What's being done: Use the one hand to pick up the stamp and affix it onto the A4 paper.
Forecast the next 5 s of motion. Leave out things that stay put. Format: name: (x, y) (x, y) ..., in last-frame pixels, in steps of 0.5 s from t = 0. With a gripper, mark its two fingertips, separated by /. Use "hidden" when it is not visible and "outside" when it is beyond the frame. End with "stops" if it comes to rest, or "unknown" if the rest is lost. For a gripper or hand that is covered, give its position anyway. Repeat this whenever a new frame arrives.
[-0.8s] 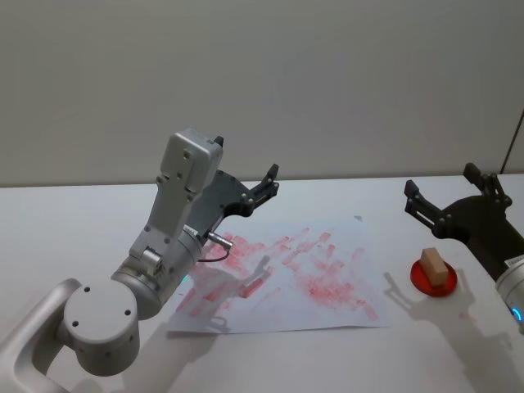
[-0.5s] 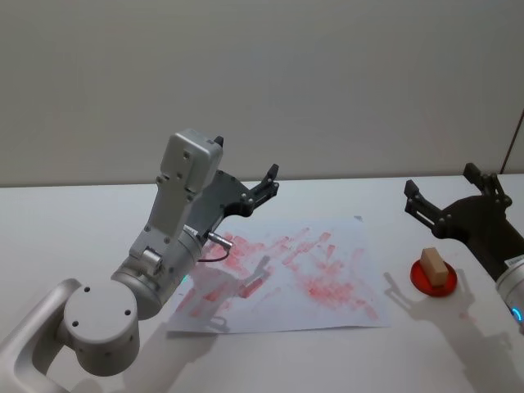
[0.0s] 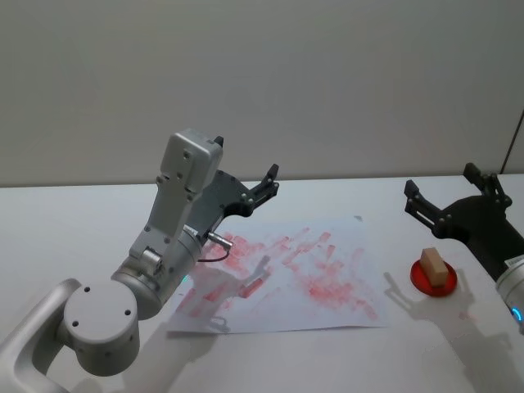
robot's right gripper: (409, 188)/(464, 171) (409, 188)/(464, 171) (410, 189)/(465, 172) (443, 214)/(501, 201) (459, 242)/(516, 230) (439, 254)/(492, 242) (421, 268)/(471, 255) (415, 268)/(465, 254) (420, 264)/(454, 255) (431, 262)/(443, 258) (429, 253)/(440, 250)

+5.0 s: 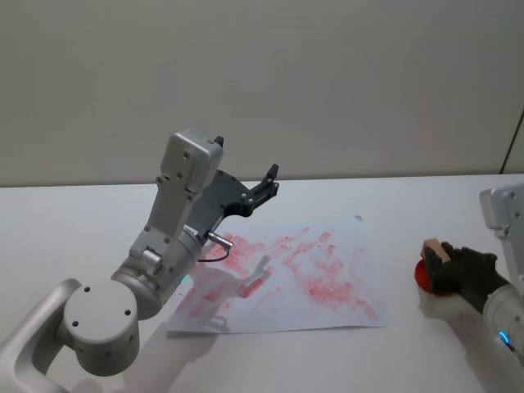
wooden stamp: (436, 257) (402, 241) (370, 234) (347, 264) (337, 274) (358, 256) (395, 228) (435, 235) (451, 253) (448, 260) (447, 262)
robot's right gripper: (429, 253)/(440, 250) (403, 223)/(414, 218) (360, 235)/(369, 230) (335, 274)/(343, 268) (328, 279)/(335, 272) (333, 248)/(342, 240) (380, 213)/(390, 206) (433, 235)/(445, 230) (447, 254)/(458, 250) (438, 257)/(449, 252) (423, 261)/(456, 248)

